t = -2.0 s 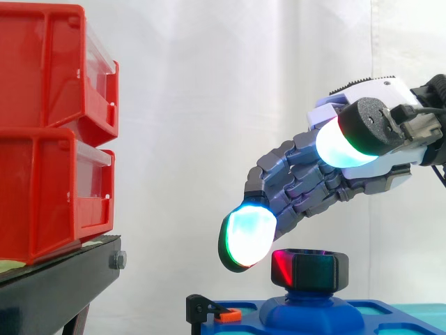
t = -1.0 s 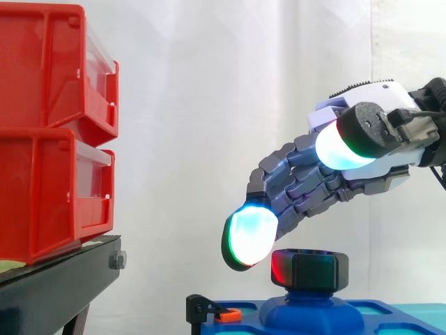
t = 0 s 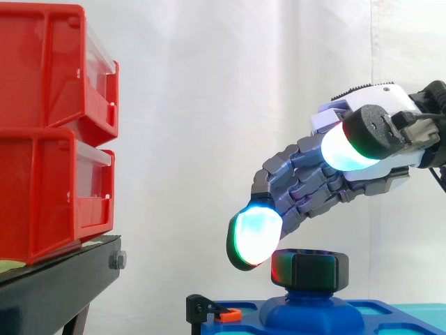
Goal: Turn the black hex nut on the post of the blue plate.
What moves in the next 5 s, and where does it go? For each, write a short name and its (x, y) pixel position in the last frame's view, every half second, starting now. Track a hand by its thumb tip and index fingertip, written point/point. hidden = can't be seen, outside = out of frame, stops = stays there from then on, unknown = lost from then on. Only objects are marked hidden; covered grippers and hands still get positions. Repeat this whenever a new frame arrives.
five-fingered robot hand: (325, 153)/(253, 260) (330, 153)/(257, 259) (335, 154)/(262, 257) (344, 156)/(267, 256) (364, 163)/(272, 257) (377, 167)/(277, 256) (383, 160)/(289, 253) (389, 140)/(311, 242) (358, 97)/(288, 208) (321, 75)/(256, 192) (300, 107)/(232, 217)

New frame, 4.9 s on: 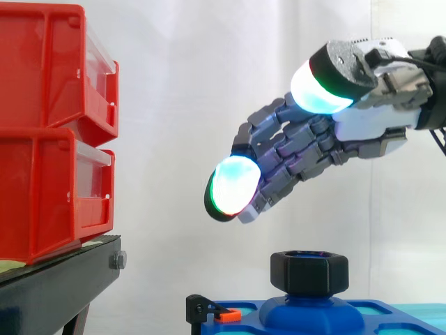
five-fingered robot hand: (295, 93)/(229, 210) (318, 166)/(240, 246) (341, 216)/(242, 260) (335, 203)/(246, 263) (329, 191)/(249, 267) (325, 181)/(253, 269) (328, 181)/(256, 268) (332, 180)/(259, 267) (338, 181)/(263, 266) (346, 179)/(272, 264) (356, 177)/(284, 261)

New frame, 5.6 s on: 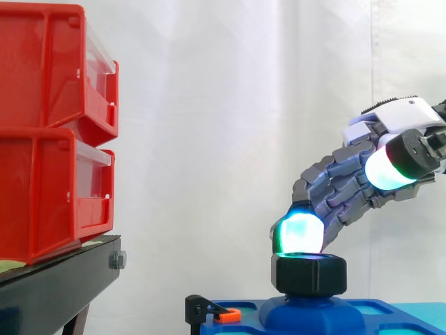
five-fingered robot hand: (369, 174)/(298, 257) (378, 151)/(313, 244) (363, 113)/(299, 210) (330, 111)/(261, 203) (309, 141)/(242, 235) (311, 169)/(241, 253) (313, 197)/(239, 270) (308, 190)/(237, 271) (309, 192)/(241, 279) (315, 194)/(247, 281) (316, 189)/(249, 278)

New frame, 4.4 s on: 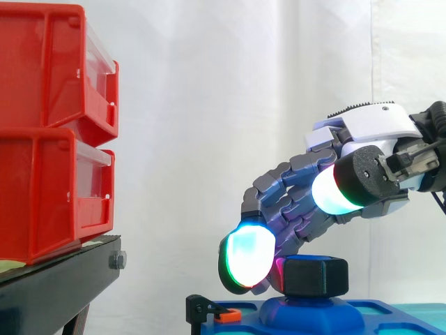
five-fingered robot hand: (315, 195)/(247, 282) (316, 190)/(248, 279) (318, 187)/(252, 276) (320, 183)/(252, 273) (322, 180)/(252, 271) (323, 176)/(252, 269) (323, 177)/(251, 270) (322, 178)/(251, 271) (324, 182)/(254, 272) (328, 184)/(259, 271) (334, 184)/(265, 269)

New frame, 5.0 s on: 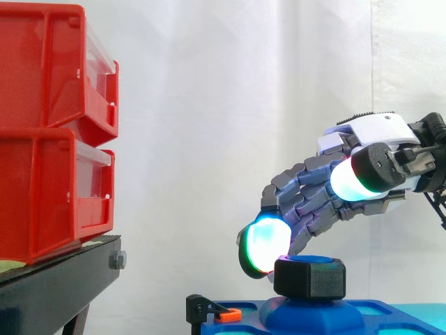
five-fingered robot hand: (334, 184)/(265, 269) (345, 159)/(275, 247) (348, 141)/(280, 230) (324, 147)/(259, 232) (295, 148)/(222, 233) (298, 164)/(224, 251) (306, 182)/(232, 268) (312, 191)/(243, 276) (316, 196)/(251, 280) (319, 195)/(255, 277) (320, 186)/(257, 268)

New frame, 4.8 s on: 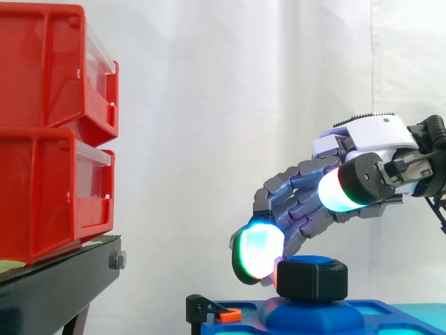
five-fingered robot hand: (321, 194)/(259, 275) (318, 174)/(254, 257) (314, 153)/(250, 238) (310, 140)/(245, 227) (304, 157)/(237, 245) (308, 172)/(238, 261) (316, 187)/(246, 278) (319, 194)/(251, 283) (323, 195)/(258, 281) (325, 195)/(261, 276) (320, 194)/(247, 267)

